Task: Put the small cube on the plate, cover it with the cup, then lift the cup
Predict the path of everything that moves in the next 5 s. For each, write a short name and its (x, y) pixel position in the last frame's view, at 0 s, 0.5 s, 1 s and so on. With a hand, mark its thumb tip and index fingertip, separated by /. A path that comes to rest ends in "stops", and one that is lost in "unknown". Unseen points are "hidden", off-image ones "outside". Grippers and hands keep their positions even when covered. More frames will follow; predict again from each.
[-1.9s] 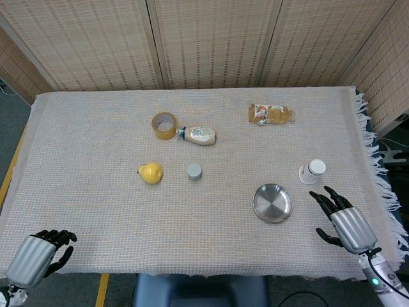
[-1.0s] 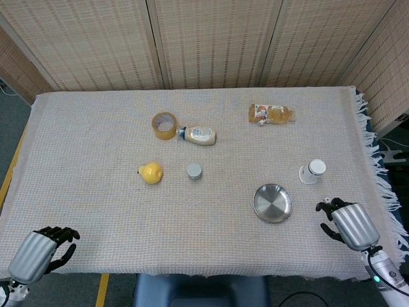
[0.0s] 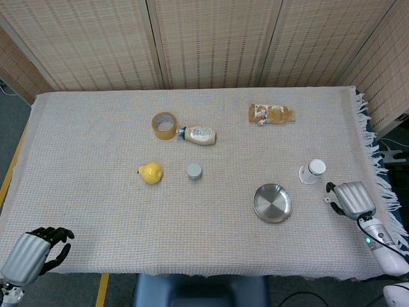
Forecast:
small white die: (327, 200) (327, 200) (326, 200) (326, 200) (325, 200) (325, 201) (322, 202) (300, 203) (278, 204) (268, 205) (268, 205)
right robot hand: (332, 204)/(328, 191) (336, 207)/(332, 196) (332, 207)/(329, 196) (328, 206)/(324, 196) (325, 205)/(322, 196) (326, 205)/(324, 197) (322, 205)/(321, 198) (301, 206)/(299, 198) (287, 208)/(281, 194) (297, 199)/(288, 174) (313, 183)/(306, 159)

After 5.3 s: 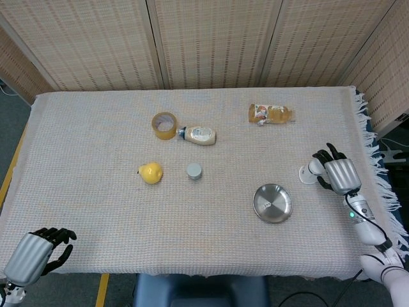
white paper cup: (312, 172) (310, 172) (297, 172) (275, 193) (272, 195) (273, 193) (272, 195) (272, 199) (272, 199) (278, 193) (271, 201)
right robot hand: (319, 177)/(313, 155) (314, 178)/(309, 159) (301, 179)/(297, 161) (279, 200)/(273, 181) (277, 201)/(270, 183) (278, 200)/(270, 183) (276, 202)/(269, 185) (275, 206)/(268, 189) (275, 206)/(268, 189) (281, 201)/(273, 183) (275, 208)/(267, 191)

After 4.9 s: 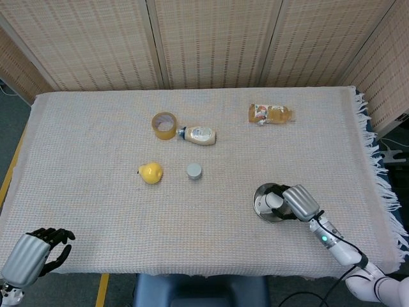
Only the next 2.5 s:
white paper cup: (269, 203) (279, 192) (293, 179) (310, 184) (311, 190) (312, 190)
right robot hand: (273, 210)/(265, 193) (282, 200)/(275, 183) (297, 188)/(291, 169) (312, 192)/(308, 174) (315, 199)/(309, 176) (318, 201)/(310, 172)

